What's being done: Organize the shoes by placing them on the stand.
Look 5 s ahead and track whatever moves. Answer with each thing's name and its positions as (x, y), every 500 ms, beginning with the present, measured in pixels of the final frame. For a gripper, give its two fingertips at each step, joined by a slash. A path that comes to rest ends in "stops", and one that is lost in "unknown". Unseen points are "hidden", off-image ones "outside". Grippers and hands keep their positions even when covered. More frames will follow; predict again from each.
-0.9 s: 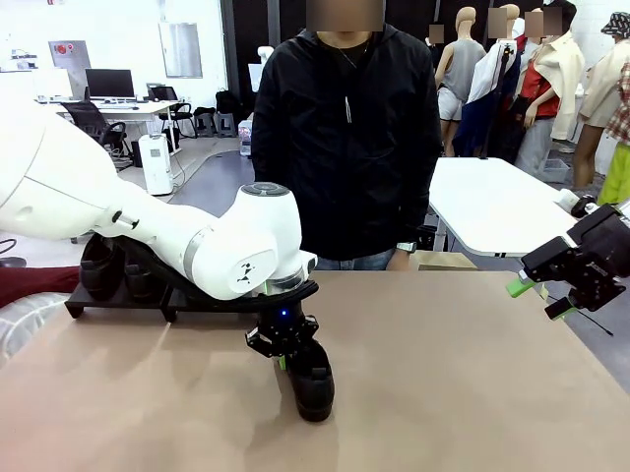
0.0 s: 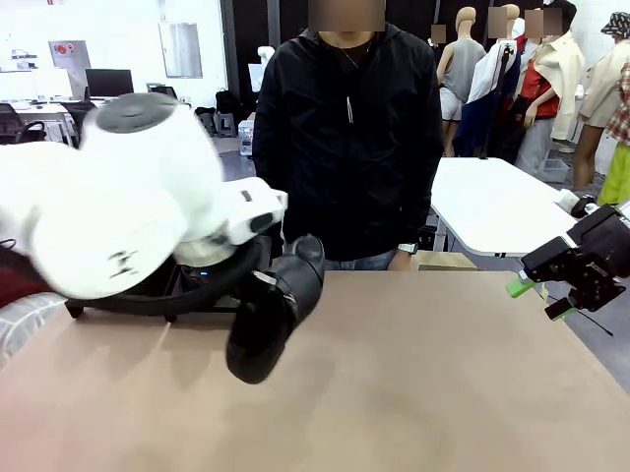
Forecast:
black leather shoe: (277, 308) (279, 322) (260, 261) (256, 246) (250, 250) (246, 256) (245, 264) stops
robot's left gripper: (255, 304)/(252, 303) (258, 316)/(255, 315) (237, 246)/(235, 245) (239, 244)/(237, 244) (233, 248)/(231, 248) (235, 254)/(231, 254) (241, 245)/(221, 246) (259, 228)/(220, 230) (266, 253)/(224, 253) (164, 265)/(133, 271) (46, 257)/(31, 275)

